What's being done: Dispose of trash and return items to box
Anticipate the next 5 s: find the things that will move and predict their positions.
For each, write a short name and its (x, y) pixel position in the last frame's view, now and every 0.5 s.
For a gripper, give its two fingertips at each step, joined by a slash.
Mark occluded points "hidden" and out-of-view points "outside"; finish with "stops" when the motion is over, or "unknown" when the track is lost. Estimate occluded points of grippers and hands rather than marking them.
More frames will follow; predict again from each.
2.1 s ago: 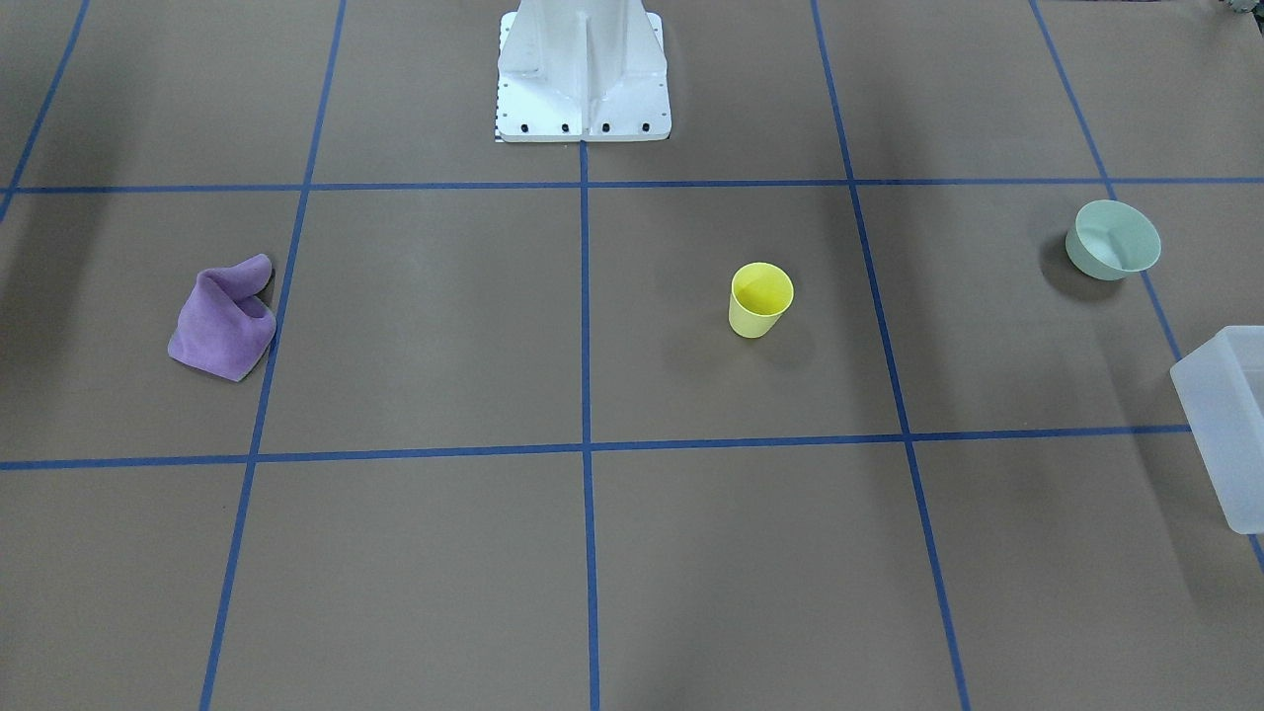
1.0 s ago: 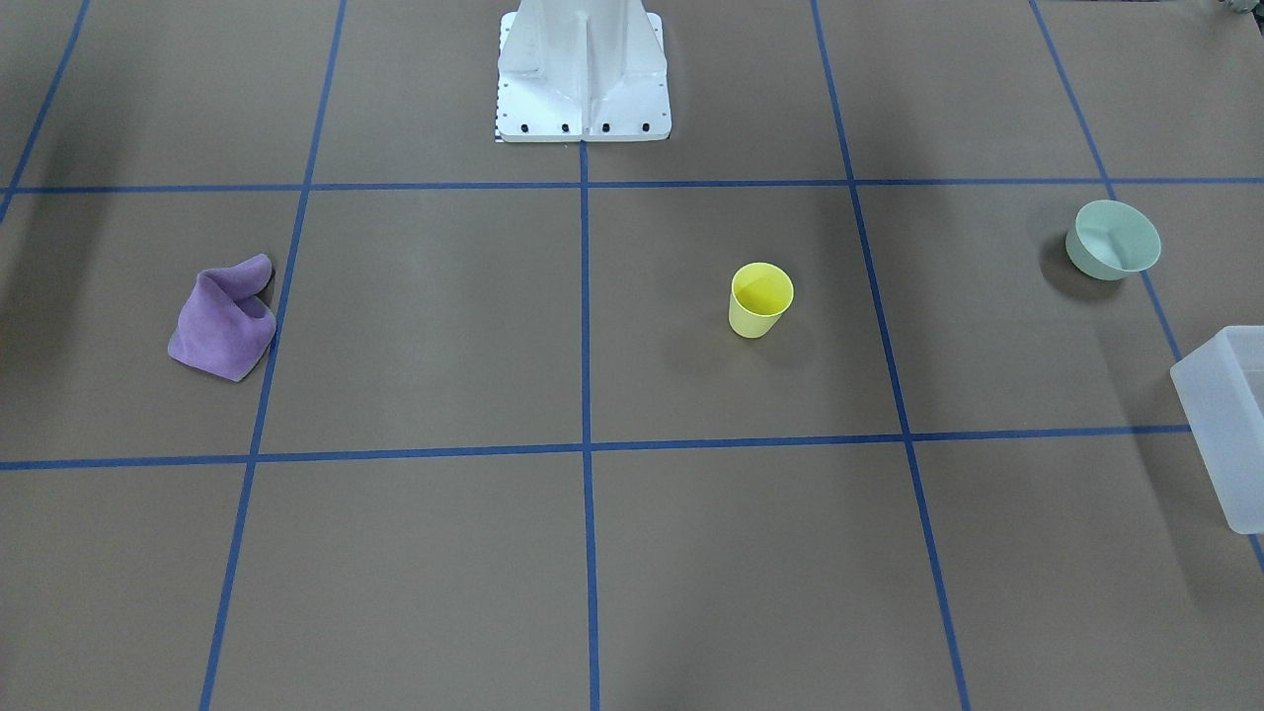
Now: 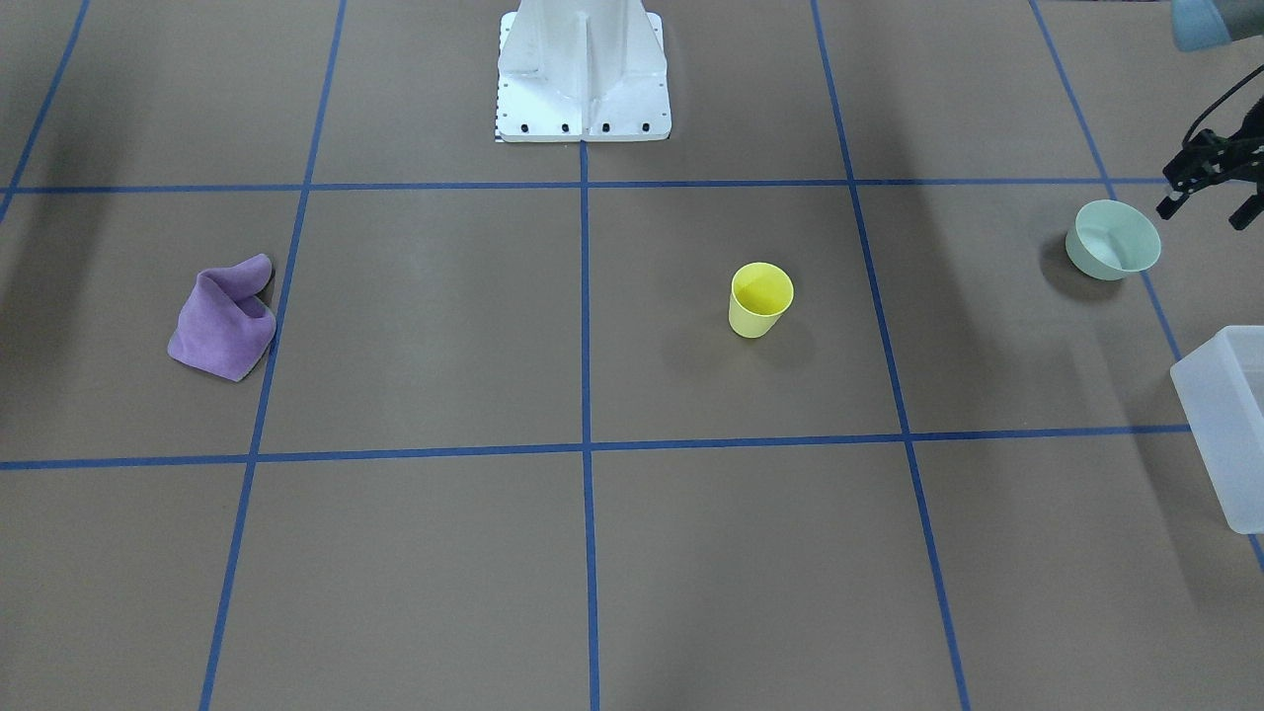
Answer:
pale green bowl: (1114, 239) (1114, 239) (1114, 239) (1116, 239) (1118, 239) (1136, 247) (1165, 261) hidden hidden hidden hidden
robot's left gripper: (1232, 227)/(1164, 216) (1154, 233)/(1090, 230) (1118, 246)/(1059, 242) (1079, 251)/(1069, 250) (1069, 240)/(1067, 240) (1093, 237)/(1091, 237) (1162, 273)/(1159, 273) outside outside outside outside

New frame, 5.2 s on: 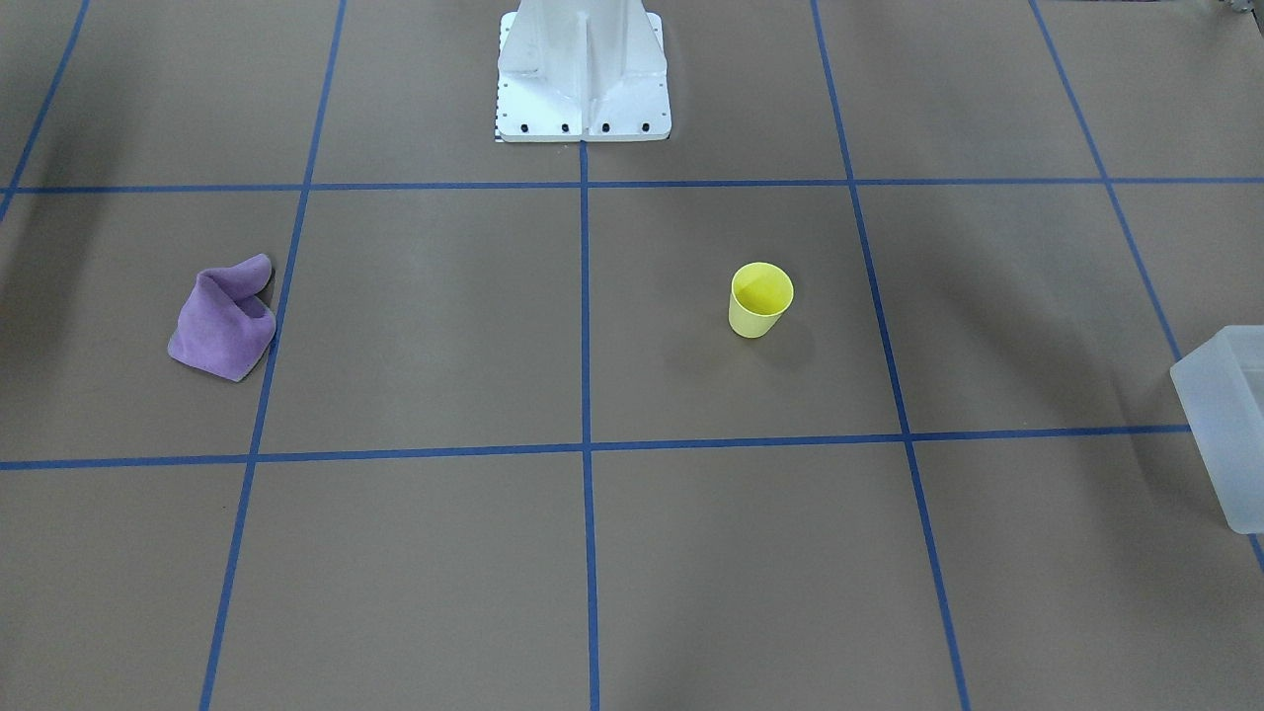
yellow cup: (758, 298) (758, 298) (758, 298) (758, 298) (758, 298) (757, 298) (773, 297) (866, 299) (959, 302) hidden hidden
robot's left gripper: outside outside (1113, 309)/(1041, 305) (899, 290)/(832, 292) (834, 286)/(768, 292) (808, 284)/(759, 289) (776, 285)/(768, 286) (807, 290)/(805, 291) (981, 298)/(979, 298) (1261, 324)/(1258, 324) outside

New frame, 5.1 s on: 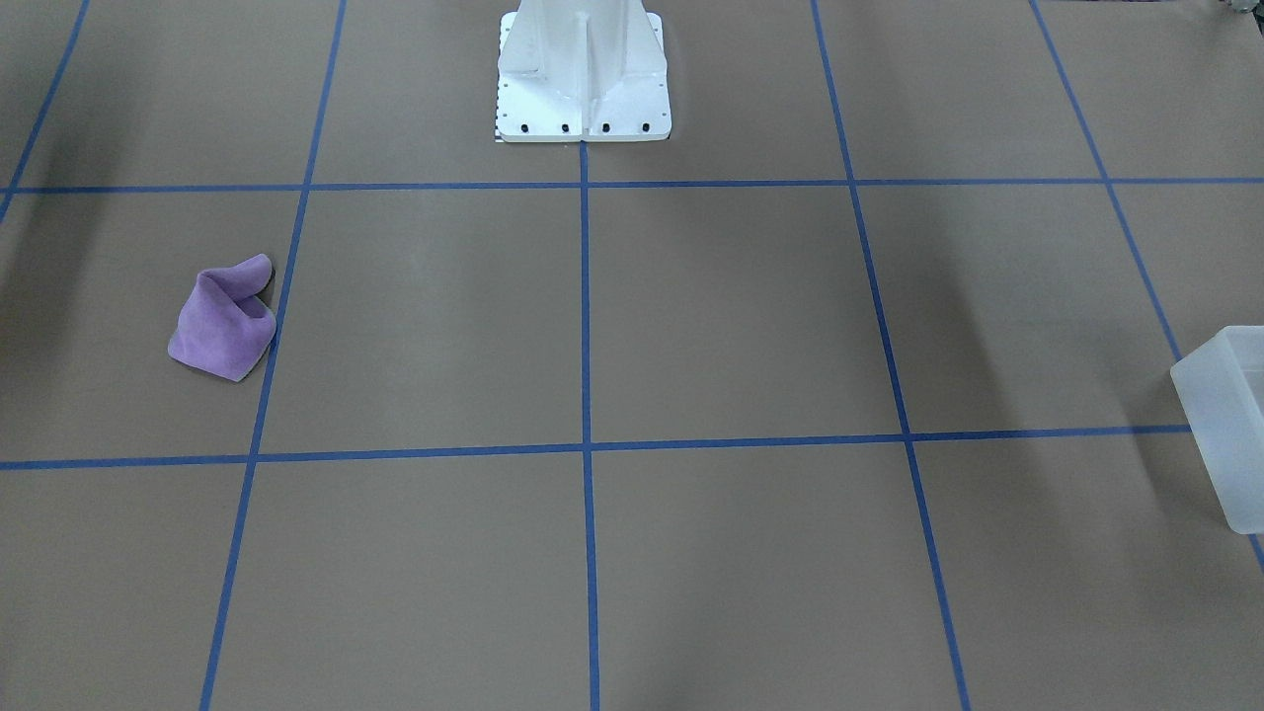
robot's right gripper: outside outside outside outside outside (29, 229)/outside (224, 273)/(143, 271) (239, 307)/(194, 303) (207, 304)/(181, 301) (197, 297)/(193, 297) (68, 283)/(63, 283)

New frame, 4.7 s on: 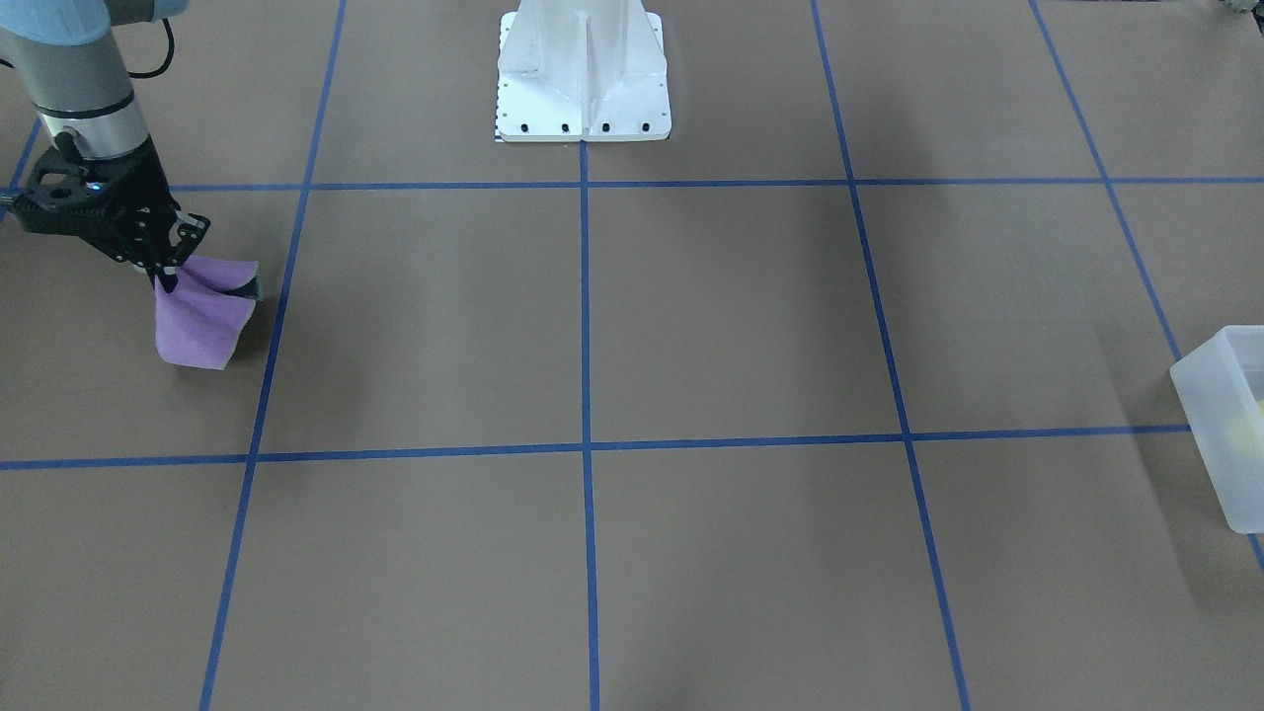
robot's right gripper: (168, 291)/(165, 291) outside outside outside outside outside outside outside outside stops

